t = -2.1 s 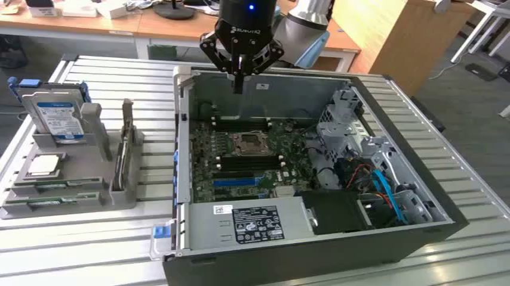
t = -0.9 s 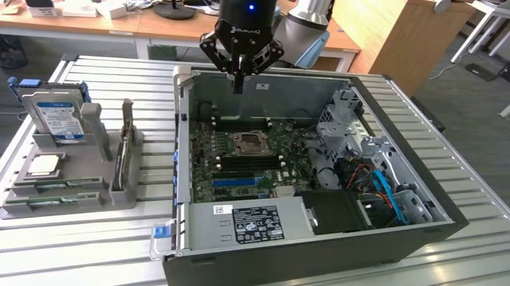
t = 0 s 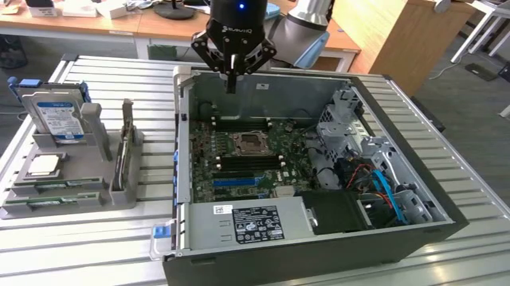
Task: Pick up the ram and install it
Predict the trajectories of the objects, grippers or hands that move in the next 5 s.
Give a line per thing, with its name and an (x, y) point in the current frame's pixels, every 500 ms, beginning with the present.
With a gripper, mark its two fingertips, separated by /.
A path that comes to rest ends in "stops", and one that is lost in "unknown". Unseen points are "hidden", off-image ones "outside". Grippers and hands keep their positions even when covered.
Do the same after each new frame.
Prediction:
black robot gripper: (229, 92)/(233, 92) (222, 92)/(226, 92) (216, 92)/(221, 92) (211, 92)/(216, 92) (206, 92)/(211, 92) (202, 92)/(207, 92) (196, 92)/(201, 92) (188, 92)/(193, 92) (179, 91)/(184, 91) (171, 91)/(176, 91) (163, 91)/(169, 91)

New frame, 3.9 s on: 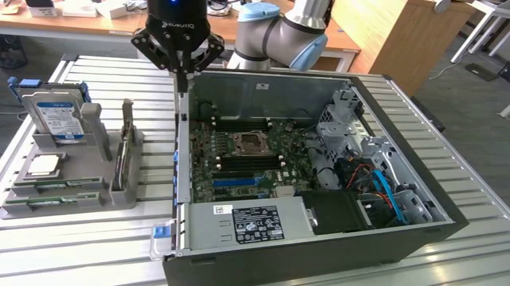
black robot gripper: (180, 91)/(186, 91) (172, 91)/(178, 91) (165, 91)/(170, 91) (157, 91)/(162, 91) (149, 91)/(155, 91) (144, 91)/(150, 91) (140, 91)/(145, 91) (136, 91)/(141, 91) (131, 91)/(137, 91) (128, 91)/(133, 91) (124, 91)/(130, 91)

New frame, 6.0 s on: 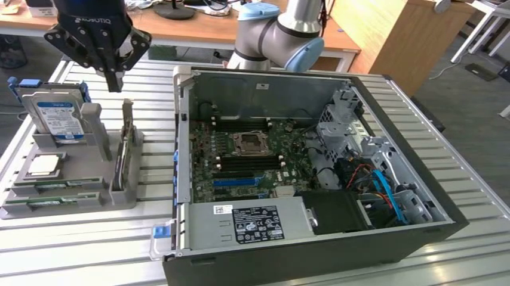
black robot gripper: (112, 91)/(118, 91) (105, 91)/(111, 91) (98, 91)/(103, 91) (91, 91)/(96, 91) (85, 91)/(91, 91) (79, 91)/(85, 91) (73, 91)/(79, 91) (70, 91)/(76, 91) (66, 91)/(72, 91) (62, 91)/(68, 91) (57, 91)/(63, 91)

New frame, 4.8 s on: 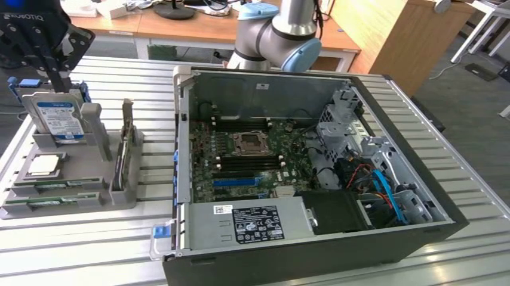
black robot gripper: (60, 91)/(65, 91) (54, 91)/(60, 91) (48, 91)/(53, 91) (41, 91)/(46, 91) (35, 91)/(41, 91) (29, 91)/(35, 91) (24, 91)/(30, 91) (20, 91)/(26, 91) (16, 91)/(22, 91) (15, 94)/(20, 94) (14, 96)/(19, 96)

